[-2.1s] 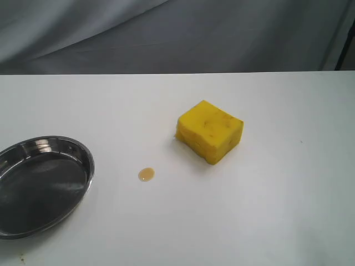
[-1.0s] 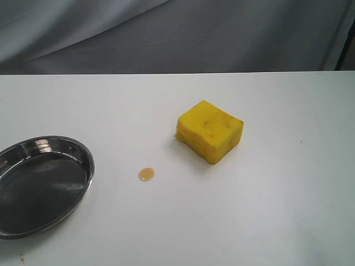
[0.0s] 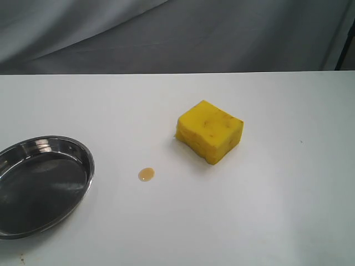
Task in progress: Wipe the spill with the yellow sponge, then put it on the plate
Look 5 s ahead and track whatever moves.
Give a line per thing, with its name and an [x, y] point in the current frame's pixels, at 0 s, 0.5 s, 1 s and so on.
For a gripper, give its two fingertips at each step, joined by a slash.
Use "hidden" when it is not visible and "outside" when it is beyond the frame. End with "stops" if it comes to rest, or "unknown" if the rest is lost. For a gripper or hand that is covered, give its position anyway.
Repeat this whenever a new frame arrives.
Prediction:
yellow sponge: [210, 132] [210, 132] [210, 132] [210, 132] [209, 133] [208, 134] [207, 134] [206, 126] [159, 155] [148, 186] [155, 176]
robot's right gripper: outside outside [313, 98]/[313, 98] [238, 118]/[251, 114] [200, 139]/[220, 123] [201, 143]/[214, 131] [211, 138]/[212, 138] [209, 124]/[209, 124] [168, 150]/[168, 149] [156, 184]/[156, 184] [165, 173]/[166, 172]

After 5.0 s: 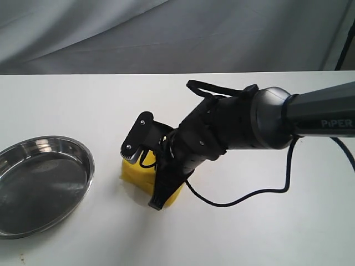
yellow sponge: [155, 176] [162, 170] [170, 164] [173, 161] [176, 160] [179, 159] [170, 166] [158, 175] [150, 179] stops
robot's right gripper: [165, 173]/[166, 172] [177, 161]/[177, 160] [178, 160]/[178, 159] [167, 178]/[167, 177] [148, 181]/[148, 180] [162, 178]/[173, 165] [194, 154]/[195, 153] [157, 182]/[158, 181] [144, 189]/[150, 180] [133, 179]/[156, 155] [169, 151]/[193, 133]

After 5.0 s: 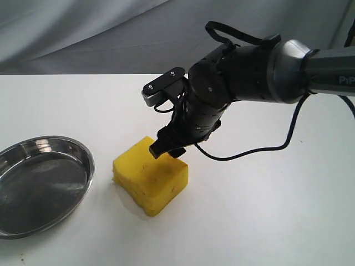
yellow sponge: [150, 176] [150, 176] [152, 175] [166, 160] [169, 158] [159, 171] [165, 167] [174, 158] [179, 155] [162, 163] [138, 178]
robot's right gripper: [169, 151]/[193, 133] [163, 155]/[187, 137] [167, 165]/[186, 150] [178, 160]/[179, 160] [209, 120]/[210, 120] [182, 163]/[183, 163] [145, 191]/[145, 191] [185, 167]/[185, 167] [196, 161]/[200, 159] [184, 159]/[207, 150] [178, 140]/[202, 131]

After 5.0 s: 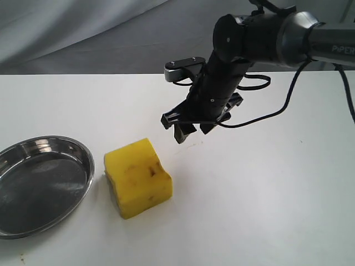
yellow sponge: [138, 178] [138, 178] [138, 178] [135, 179] [123, 185] [115, 168] [117, 178] [122, 197] [138, 193] [166, 175] [165, 176]
robot's right gripper: [178, 140]/[202, 131] [144, 139]/[167, 124] [102, 192]/[123, 162] [121, 206]/[130, 189] [121, 194]/[122, 192] [102, 157]/[103, 157] [130, 180]/[131, 180] [130, 204]/[131, 204] [158, 194]/[159, 194] [194, 178]/[195, 178] [190, 174]/[210, 166]

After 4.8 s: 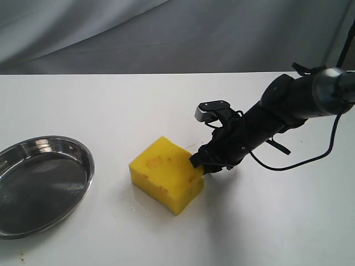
yellow sponge: [167, 175] [161, 178] [161, 178] [152, 186] [144, 194] [141, 197] [195, 156] [207, 150] [200, 154] [192, 158] [185, 161]
robot's right gripper: [194, 174]/[206, 169] [194, 151]/[215, 140] [160, 165]/[174, 143] [162, 184]/[174, 164] [152, 193]/[152, 192] [149, 194]/[150, 193] [202, 155]/[203, 154] [209, 151]/[210, 150] [143, 199]/[144, 198] [128, 219]/[128, 218] [193, 162]/[193, 161]

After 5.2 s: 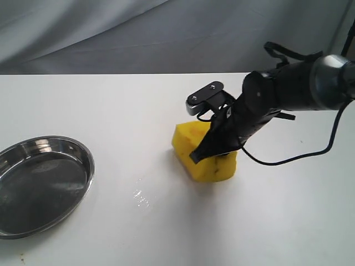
yellow sponge: [205, 151] [198, 158] [164, 184] [142, 201] [142, 200] [143, 199] [121, 223] [123, 221] [157, 187] [182, 163] [176, 152]
robot's right gripper: [211, 152]/[212, 151] [187, 165]/[188, 164] [117, 242]/[118, 241] [183, 175]/[184, 175] [220, 151]/[221, 151] [161, 187]/[162, 187] [120, 235]/[121, 234] [125, 232]/[126, 231] [180, 180]/[181, 180] [195, 160]/[196, 159] [186, 153]/[187, 153]

